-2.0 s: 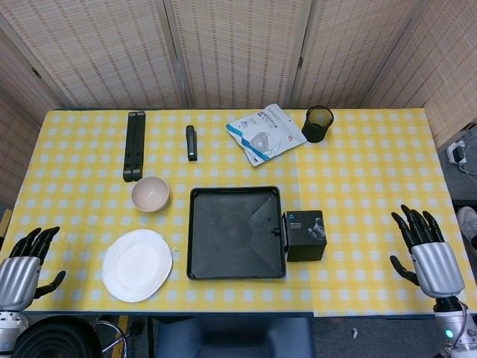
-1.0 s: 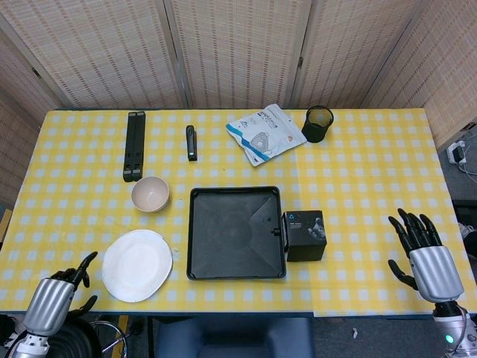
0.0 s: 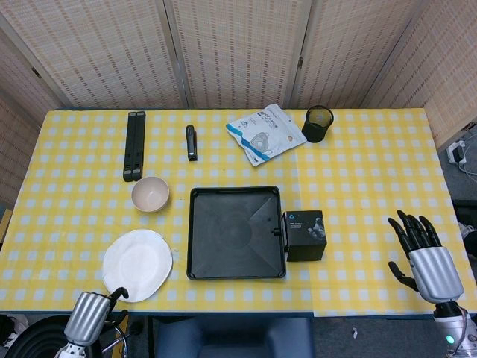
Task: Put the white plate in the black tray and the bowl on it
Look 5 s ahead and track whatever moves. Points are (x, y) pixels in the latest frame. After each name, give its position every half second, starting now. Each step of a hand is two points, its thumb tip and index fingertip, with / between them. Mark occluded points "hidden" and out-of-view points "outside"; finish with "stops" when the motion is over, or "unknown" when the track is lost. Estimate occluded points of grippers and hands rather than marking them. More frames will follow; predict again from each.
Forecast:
white plate: (137, 266) (137, 266) (137, 265) (138, 264) (137, 260) (130, 254) (127, 247) (153, 242) (197, 237) (218, 234) (224, 229)
left robot hand: (126, 311)/(127, 297) (132, 309)/(132, 298) (135, 306)/(133, 298) (135, 300)/(133, 294) (131, 293)/(130, 290) (122, 286)/(121, 283) (118, 280)/(116, 277) (139, 277)/(138, 273) (181, 271)/(180, 267) (203, 262)/(203, 258) (212, 256)/(211, 252)
right robot hand: (390, 263)/(388, 219) (390, 261)/(388, 218) (389, 261)/(388, 217) (390, 260)/(389, 217) (390, 260)/(388, 217) (389, 262)/(387, 218) (387, 264)/(385, 220) (389, 267)/(387, 223) (394, 268)/(394, 223) (407, 265)/(411, 219) (410, 261)/(416, 216)

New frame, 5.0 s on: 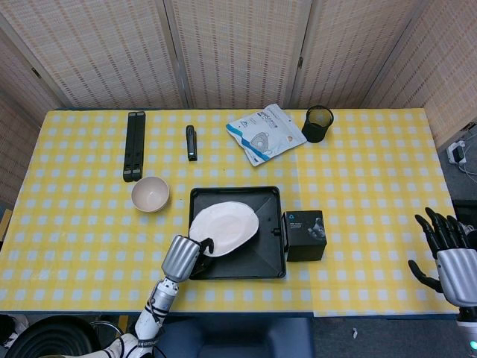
beige bowl: (150, 194) (150, 194) (150, 194) (150, 194) (150, 194) (150, 194) (154, 194) (151, 194) (164, 206) (193, 229) (216, 238)
left robot hand: (212, 256)/(211, 252) (218, 266)/(222, 239) (201, 264)/(204, 229) (166, 239)/(168, 218) (149, 221)/(152, 209) (152, 214)/(154, 204) (155, 213)/(154, 210) (157, 213)/(155, 210) (168, 226)/(167, 223) (192, 254)/(193, 248) (215, 261)/(214, 257)
right robot hand: (410, 261)/(416, 216) (413, 261)/(421, 216) (412, 263)/(419, 217) (406, 264)/(411, 218) (404, 262)/(407, 216) (405, 259)/(410, 213) (405, 258)/(409, 213) (404, 259)/(408, 213) (400, 264)/(401, 219) (395, 274)/(394, 228) (398, 276)/(398, 230)

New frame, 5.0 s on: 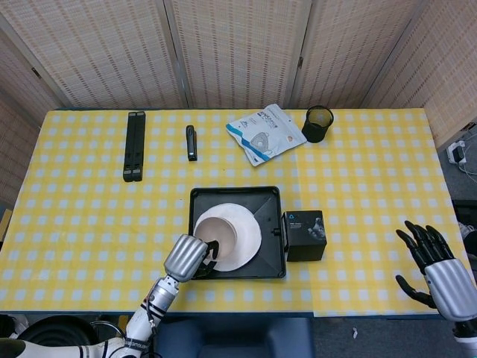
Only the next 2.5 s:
beige bowl: (215, 239) (221, 236) (225, 234) (229, 232) stops
left robot hand: (215, 262)/(214, 257) (220, 257)/(219, 254) (222, 257)/(223, 251) (222, 257)/(227, 247) (183, 247)/(189, 229) (95, 257)/(90, 226)
right robot hand: (397, 276)/(397, 230) (405, 274)/(408, 228) (406, 272)/(410, 226) (406, 273)/(410, 227) (401, 274)/(403, 229) (395, 271)/(394, 226)

